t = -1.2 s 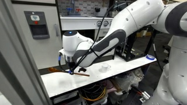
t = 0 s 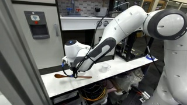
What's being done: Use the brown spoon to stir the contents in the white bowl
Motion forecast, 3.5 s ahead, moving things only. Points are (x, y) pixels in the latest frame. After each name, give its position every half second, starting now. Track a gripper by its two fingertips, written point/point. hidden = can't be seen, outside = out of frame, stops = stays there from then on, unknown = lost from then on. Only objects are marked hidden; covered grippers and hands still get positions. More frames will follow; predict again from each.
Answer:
brown wooden spoon: (73, 76) (73, 78) (73, 79) (73, 80) stops
gripper: (76, 76)/(76, 77) (75, 77)/(76, 78) (75, 78)/(75, 79) (75, 77)/(75, 81) (73, 72)/(74, 80) (73, 64)/(72, 72) (80, 58)/(74, 66) (83, 55)/(76, 62)

